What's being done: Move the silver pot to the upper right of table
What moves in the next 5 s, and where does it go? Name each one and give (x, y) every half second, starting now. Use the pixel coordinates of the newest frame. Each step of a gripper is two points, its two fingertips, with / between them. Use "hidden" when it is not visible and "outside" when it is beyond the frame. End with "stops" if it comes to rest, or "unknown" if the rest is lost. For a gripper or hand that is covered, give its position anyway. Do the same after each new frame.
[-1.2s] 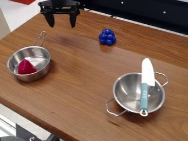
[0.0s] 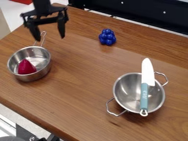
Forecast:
small silver pot: (29, 62) (30, 62) (31, 61) (32, 59) (31, 56) (30, 52) (35, 44) (50, 34) (71, 29) (80, 30) (80, 33)
red toy strawberry: (26, 68) (27, 67) (28, 66) (29, 64) (26, 60) (23, 56) (28, 47) (44, 38) (65, 33) (74, 34) (75, 35)
black robot gripper: (39, 41)/(63, 38) (41, 49)/(61, 46) (43, 57)/(58, 53) (44, 63)/(56, 58) (45, 60)/(54, 58) (46, 57)/(51, 57) (50, 50)/(54, 52) (64, 41)/(68, 43) (85, 36)/(89, 37) (93, 37)/(98, 39) (92, 38)/(100, 41)

